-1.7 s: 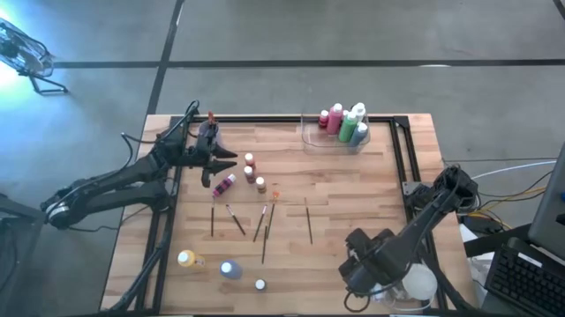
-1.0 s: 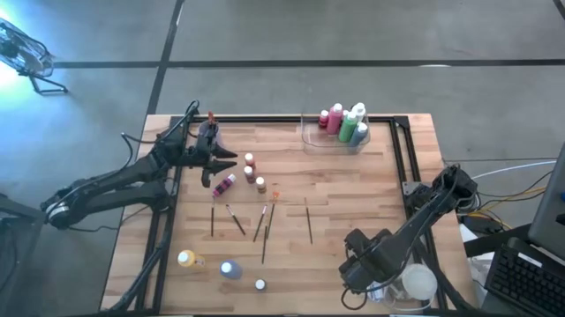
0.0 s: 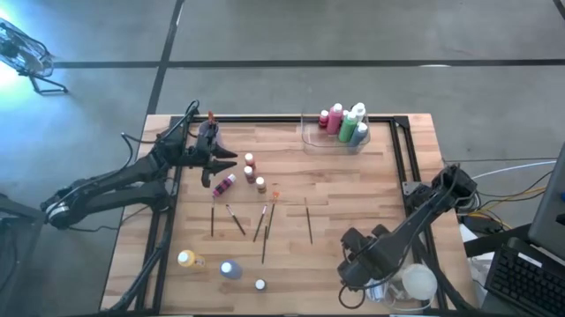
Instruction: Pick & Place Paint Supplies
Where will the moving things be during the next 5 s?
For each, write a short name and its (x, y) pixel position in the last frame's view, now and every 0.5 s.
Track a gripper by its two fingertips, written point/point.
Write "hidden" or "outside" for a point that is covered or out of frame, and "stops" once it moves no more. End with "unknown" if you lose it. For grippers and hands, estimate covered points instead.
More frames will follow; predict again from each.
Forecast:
robot's right gripper: (358, 255)/(362, 250) (343, 226)/(346, 221) (339, 176)/(343, 171) (339, 146)/(344, 142) (330, 137)/(334, 133) (330, 139)/(335, 136) (334, 136)/(338, 132) (333, 135)/(338, 131) stops

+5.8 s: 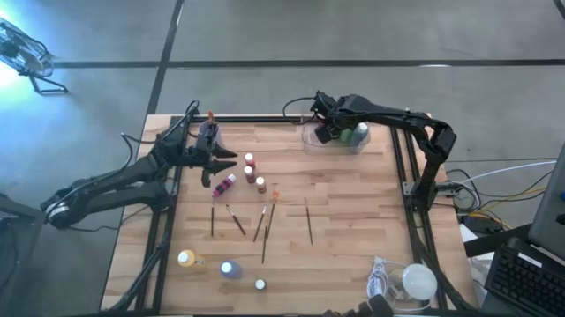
robot's right gripper: (335, 126)/(341, 121) (325, 127)/(331, 122) (306, 140)/(309, 136) (308, 164)/(312, 159) (303, 186)/(310, 179) (303, 204)/(310, 198) (301, 204)/(307, 199) (301, 202)/(306, 198) (302, 201)/(305, 198) (304, 198)/(305, 198) (298, 197)/(298, 197)

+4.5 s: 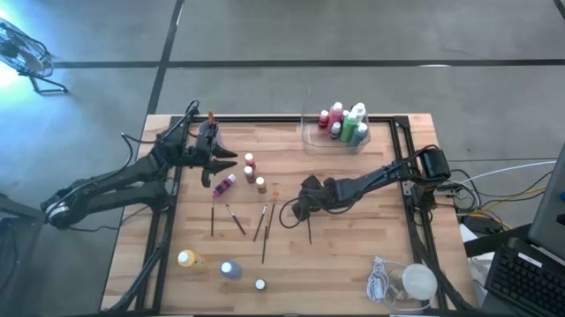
thin dark paintbrush: (309, 221) (304, 219) (298, 217) (279, 201) (267, 192) (265, 191) stops
robot's left gripper: (237, 155)/(236, 162) (237, 155)/(236, 162) (237, 155)/(236, 162) (238, 158)/(237, 165) (245, 173)/(242, 181) (252, 168)/(250, 177) (264, 176)/(260, 188) (265, 180)/(259, 192) (264, 182)/(260, 191) (263, 184)/(261, 188) (263, 186)/(262, 186)
robot's right gripper: (304, 198)/(305, 198) (298, 197)/(298, 197) (284, 195)/(284, 195) (273, 182)/(273, 182) (261, 183)/(261, 183) stops

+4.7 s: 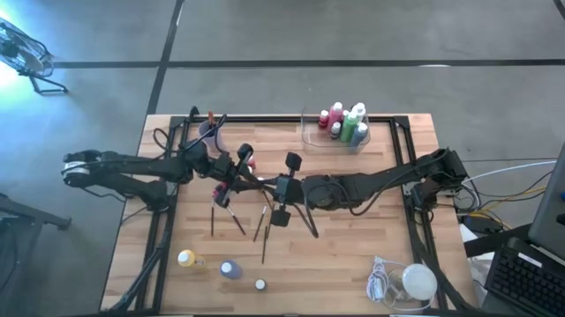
thin dark paintbrush: (262, 189) (262, 190) (257, 170) (229, 120) (211, 116) (211, 118) (210, 119) (210, 121) (210, 124) stops
robot's left gripper: (263, 184)/(262, 187) (263, 186)/(263, 187) (256, 161)/(256, 162) (229, 114)/(230, 114) (207, 106)/(208, 106) (201, 107)/(201, 107) (205, 113)/(206, 113) (207, 117)/(208, 117) (209, 121)/(209, 121) (210, 123)/(211, 123) (209, 122)/(214, 125)
robot's right gripper: (259, 181)/(259, 181) (261, 180)/(261, 179) (298, 163)/(304, 155) (317, 154)/(327, 147) (315, 149)/(322, 143) stops

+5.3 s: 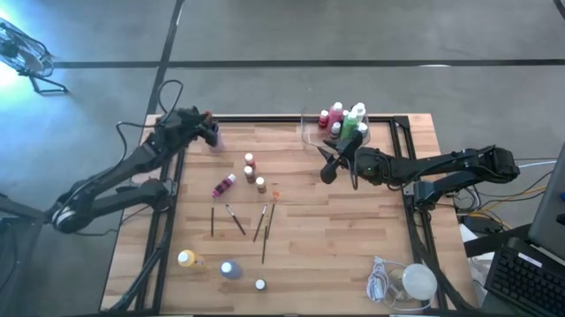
robot's left gripper: (208, 114)/(213, 116) (215, 113)/(218, 117) (228, 148)/(227, 154) (224, 182)/(223, 189) (215, 205)/(212, 211) (210, 220)/(207, 227) (217, 191)/(218, 198) (221, 171)/(223, 177) (230, 164)/(232, 170) (239, 169)/(241, 175) (241, 173)/(242, 179)

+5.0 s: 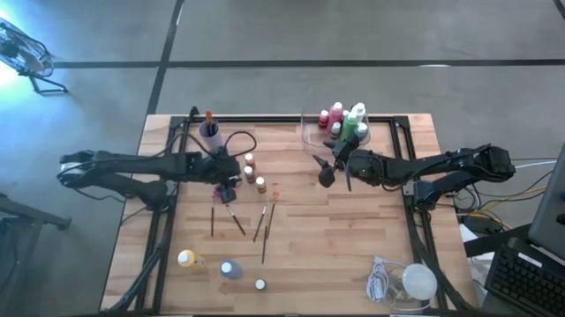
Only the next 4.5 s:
magenta paint bottle with white cap: (224, 185) (224, 185) (224, 185) (224, 185) (224, 185) (224, 185) hidden hidden (240, 166) (254, 168)
robot's left gripper: (241, 173)/(242, 179) (240, 174)/(242, 185) (240, 176)/(243, 186) (217, 175)/(222, 185) (214, 184)/(220, 193) (215, 184)/(221, 193) (216, 187)/(220, 194) (213, 182)/(217, 188) (225, 168)/(228, 174) (258, 167)/(257, 175)
robot's right gripper: (313, 155)/(322, 144) (313, 155)/(323, 143) (313, 155)/(323, 144) (313, 155)/(322, 144) (313, 156)/(323, 144) (313, 157)/(324, 144) (314, 156)/(323, 145) (314, 155)/(322, 146) (307, 160)/(312, 150) (301, 173)/(303, 159)

